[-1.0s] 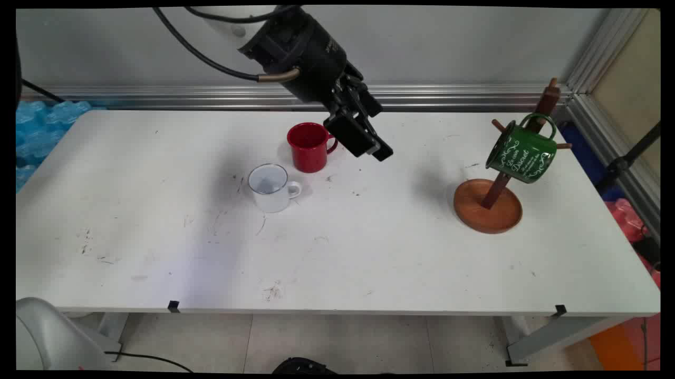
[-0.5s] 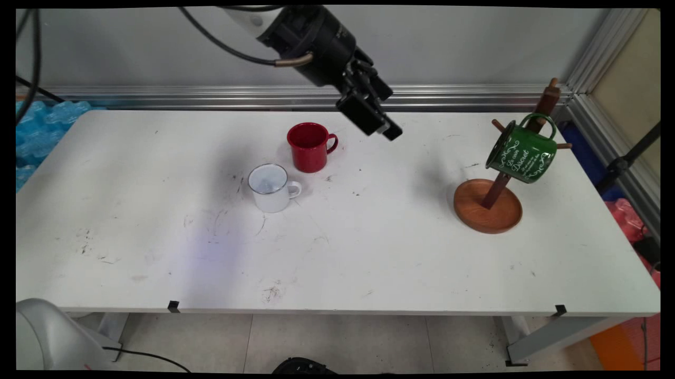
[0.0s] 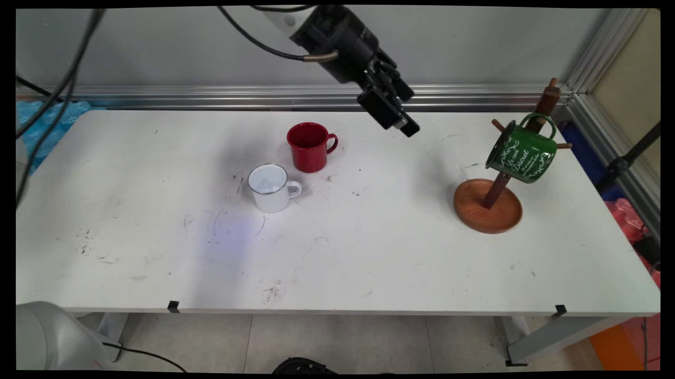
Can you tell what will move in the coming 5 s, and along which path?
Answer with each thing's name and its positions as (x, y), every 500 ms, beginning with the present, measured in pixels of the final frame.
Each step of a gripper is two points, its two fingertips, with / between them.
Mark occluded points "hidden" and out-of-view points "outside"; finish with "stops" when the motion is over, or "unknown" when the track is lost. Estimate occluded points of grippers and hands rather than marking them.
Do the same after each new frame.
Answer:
green patterned mug: (524, 151) (524, 151) (524, 151) (524, 151) (524, 151) (524, 151) (524, 150) (524, 145) (529, 148) (537, 148) (544, 151)
black robot gripper: (413, 133)/(404, 102) (433, 140)/(425, 111) (457, 150)/(450, 124) (478, 158)/(472, 133) (499, 159)/(492, 136) (511, 160)/(506, 137) (518, 163)/(514, 141) (523, 167)/(521, 154) (521, 165)/(522, 157) (526, 165)/(527, 156) (528, 168)/(529, 160)

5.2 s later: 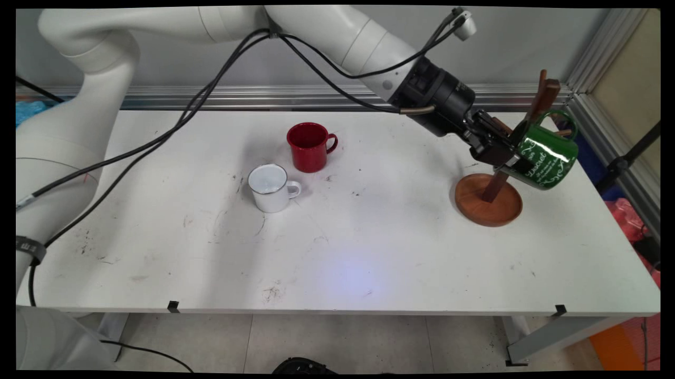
green patterned mug: (546, 153) (525, 151) (487, 148) (440, 151) (392, 164) (347, 177) (324, 192) (301, 207) (283, 220) (279, 228) (277, 233)
black robot gripper: (529, 169)/(530, 161) (508, 169)/(509, 160) (473, 167)/(474, 159) (426, 170)/(427, 161) (380, 182)/(381, 174) (335, 194)/(336, 186) (312, 209)/(313, 202) (288, 224)/(290, 217) (270, 237)/(272, 231) (268, 245)/(270, 238) (266, 249)/(269, 243)

